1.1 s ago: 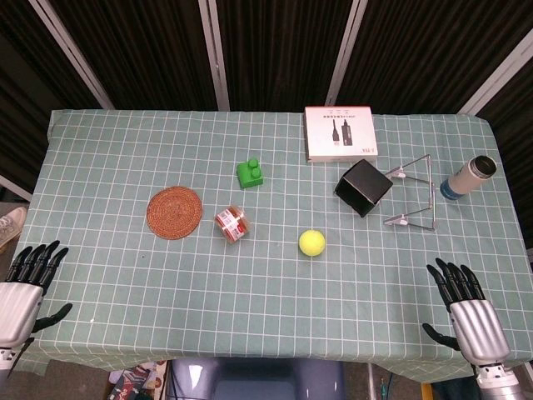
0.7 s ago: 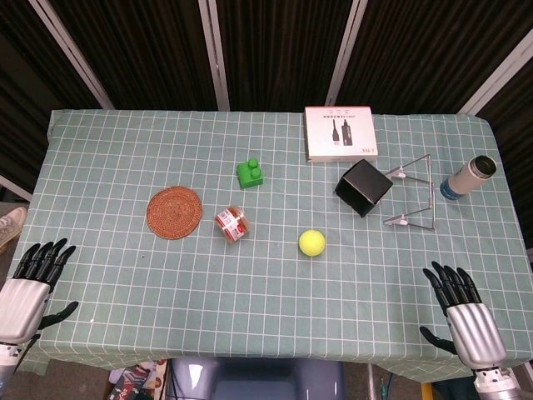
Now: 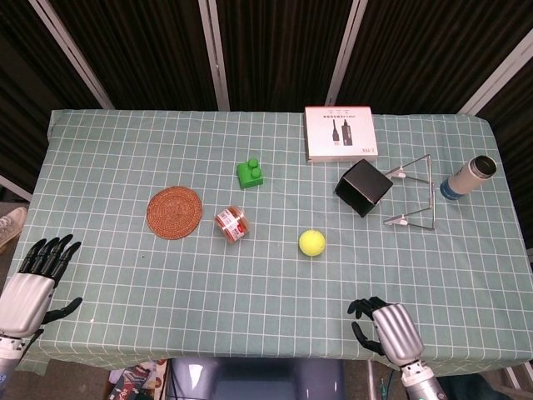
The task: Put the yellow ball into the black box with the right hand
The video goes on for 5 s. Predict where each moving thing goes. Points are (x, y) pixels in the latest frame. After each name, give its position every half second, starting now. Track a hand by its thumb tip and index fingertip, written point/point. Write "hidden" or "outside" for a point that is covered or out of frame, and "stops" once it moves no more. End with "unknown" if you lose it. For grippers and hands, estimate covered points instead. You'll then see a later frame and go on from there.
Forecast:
yellow tennis ball: (311, 242) (311, 242) (311, 242) (311, 242) (315, 238) (322, 231) (332, 222) (339, 214) (341, 209) (353, 198) (358, 188)
left robot hand: (81, 299)/(80, 243) (79, 298)/(77, 242) (73, 296)/(69, 240) (71, 292)/(65, 236) (69, 289)/(62, 233) (68, 288)/(61, 232) (69, 287)/(63, 231) (70, 286)/(64, 231) stops
right robot hand: (353, 323)/(349, 312) (317, 312)/(312, 302) (295, 292)/(290, 283) (290, 280)/(286, 270) (292, 270)/(286, 256) (299, 261)/(293, 245) (309, 253)/(303, 236) (316, 244)/(310, 224) (316, 234)/(311, 208) (326, 227)/(322, 201) (336, 222)/(332, 194)

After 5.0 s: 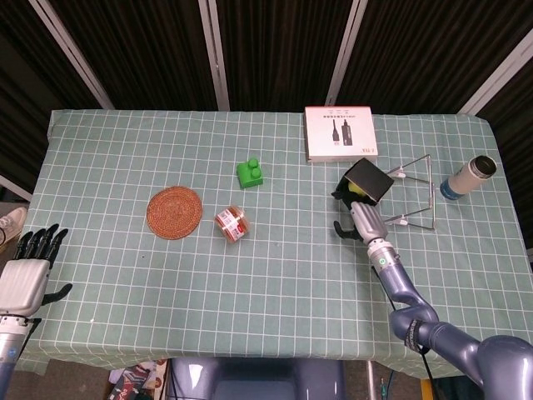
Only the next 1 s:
left robot hand: (72, 285)/(67, 230) (73, 287)/(69, 232) (72, 298)/(71, 242)
right robot hand: (336, 222)/(332, 194) (336, 233)/(335, 196) (337, 265)/(336, 222)

